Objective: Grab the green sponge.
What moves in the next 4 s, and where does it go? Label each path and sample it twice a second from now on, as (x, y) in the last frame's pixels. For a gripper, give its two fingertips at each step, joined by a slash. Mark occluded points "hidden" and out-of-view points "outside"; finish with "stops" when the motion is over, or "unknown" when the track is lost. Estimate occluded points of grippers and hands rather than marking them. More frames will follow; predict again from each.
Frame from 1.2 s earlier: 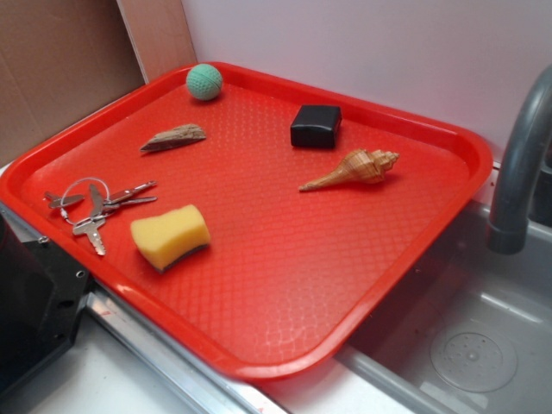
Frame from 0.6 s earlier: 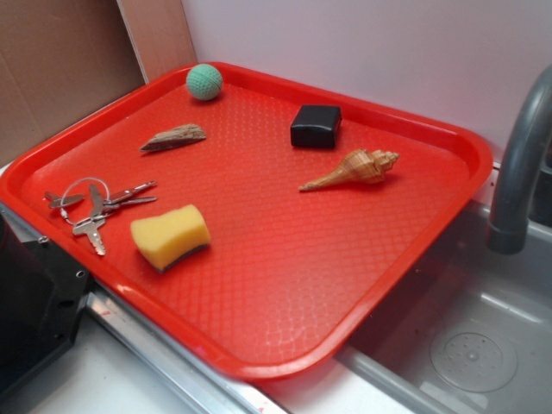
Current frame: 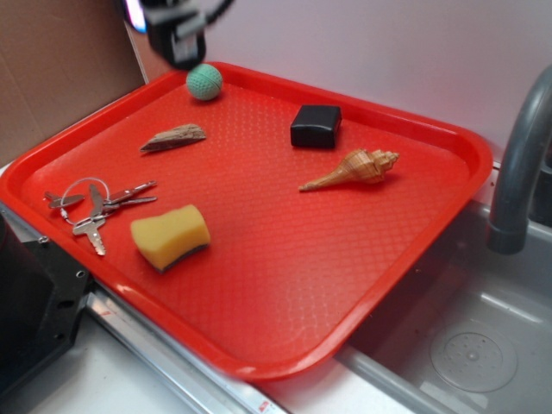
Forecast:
yellow sponge with dark scouring pad: (171, 238) (171, 238) (171, 238) (168, 237) (163, 236) (160, 214) (161, 106) hidden hidden
robot's right gripper: (159, 37)/(191, 65) (160, 144)/(175, 194) (145, 170)/(166, 214) (153, 194)/(176, 239) (149, 213)/(173, 258) (146, 223)/(161, 250) (150, 105)/(164, 118) outside outside

